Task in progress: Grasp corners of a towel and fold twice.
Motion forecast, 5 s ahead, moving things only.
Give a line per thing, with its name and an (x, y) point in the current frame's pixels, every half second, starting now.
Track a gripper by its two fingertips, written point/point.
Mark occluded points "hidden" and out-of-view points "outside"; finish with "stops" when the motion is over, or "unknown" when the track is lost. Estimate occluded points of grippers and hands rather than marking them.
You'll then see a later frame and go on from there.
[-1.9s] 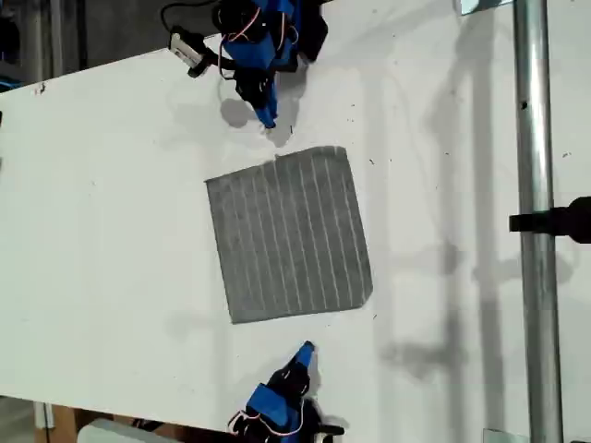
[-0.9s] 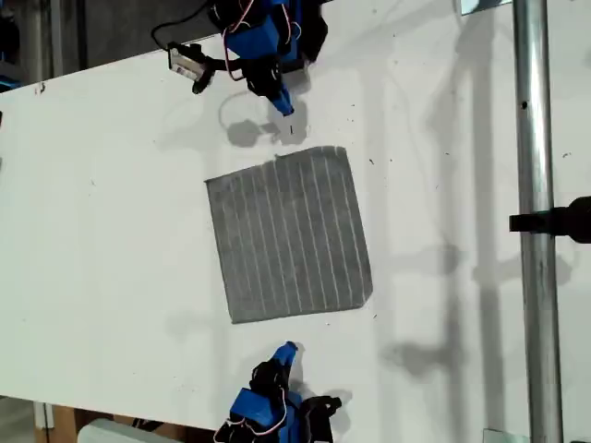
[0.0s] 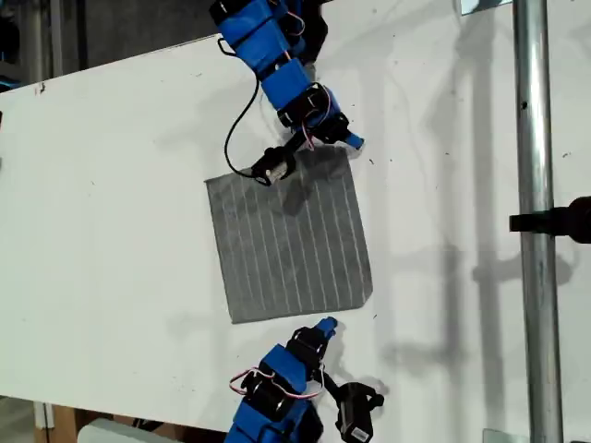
robot's left gripper: (334, 320)/(332, 325) (345, 306)/(343, 310) (357, 304)/(351, 315) (353, 312)/(347, 325) (340, 318)/(335, 331) (338, 302)/(333, 314) (334, 301)/(324, 319) (364, 276)/(354, 294) (359, 288)/(359, 288) (387, 303)/(386, 303) (268, 302)/(268, 302)
robot's right gripper: (336, 127)/(317, 109) (333, 135)/(333, 135) (319, 142)/(306, 127) (328, 148)/(313, 132) (327, 157)/(326, 156) (320, 145)/(319, 144) (321, 147)/(320, 147) (321, 148)/(321, 148) (322, 151)/(321, 150) (353, 150)/(352, 149) (243, 195)/(243, 195)

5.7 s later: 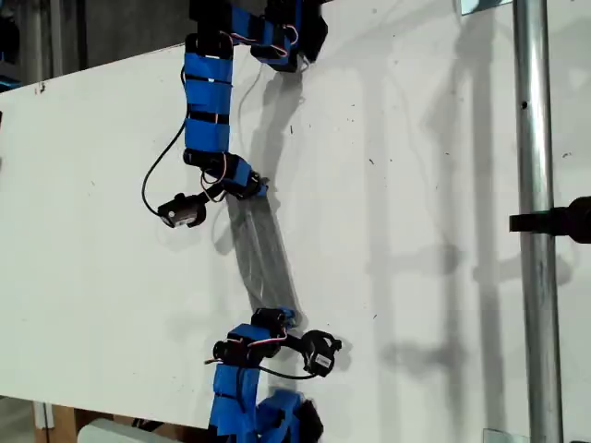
gray striped towel: (261, 248) (261, 244) (261, 239) (260, 235) (260, 236) (261, 234) (269, 223) (278, 212) (283, 206) stops
robot's left gripper: (292, 314)/(292, 314) (287, 311)/(287, 312) (291, 330)/(288, 349) (289, 353)/(289, 353) (310, 350)/(310, 351) (313, 353)/(313, 353) (315, 354)/(315, 354) (316, 353)/(316, 353) (318, 350)/(318, 350) (311, 342)/(311, 342) (312, 343)/(312, 343)
robot's right gripper: (261, 183)/(260, 182) (249, 178)/(249, 177) (247, 158)/(233, 136) (246, 118)/(245, 88) (241, 154)/(241, 126) (244, 182)/(244, 177) (255, 126)/(255, 125) (264, 197)/(264, 193) (245, 178)/(245, 176) (274, 120)/(276, 116) (278, 119)/(281, 109)

